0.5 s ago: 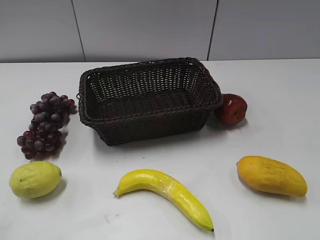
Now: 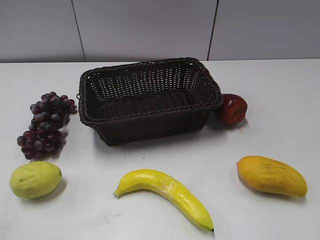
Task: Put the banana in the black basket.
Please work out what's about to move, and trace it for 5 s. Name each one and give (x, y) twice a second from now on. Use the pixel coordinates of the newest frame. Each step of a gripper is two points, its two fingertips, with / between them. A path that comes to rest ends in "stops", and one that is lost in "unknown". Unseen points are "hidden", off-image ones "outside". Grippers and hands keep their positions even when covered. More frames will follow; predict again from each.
yellow banana: (169, 191) (169, 191) (169, 191) (169, 191) (169, 191) (169, 191) (169, 191) (172, 192) (171, 162) (164, 101) (158, 46)
robot's right gripper: outside outside outside outside (223, 128)/(254, 112) (168, 177)/(190, 151) (161, 196)/(179, 170) (165, 196)/(176, 180) (172, 187)/(182, 172) (162, 90)/(174, 76) (153, 51)/(164, 38)

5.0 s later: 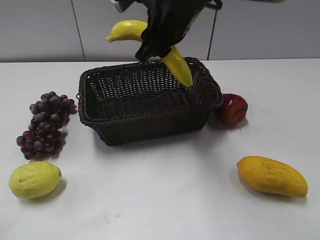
yellow banana: (158, 44) (156, 66) (153, 88) (151, 106) stops
robot's right gripper: (154, 49)/(165, 36) (145, 77)/(153, 65) (150, 88)/(165, 69) (184, 31)/(207, 9) (255, 7)/outside (296, 61)/outside outside outside outside outside outside

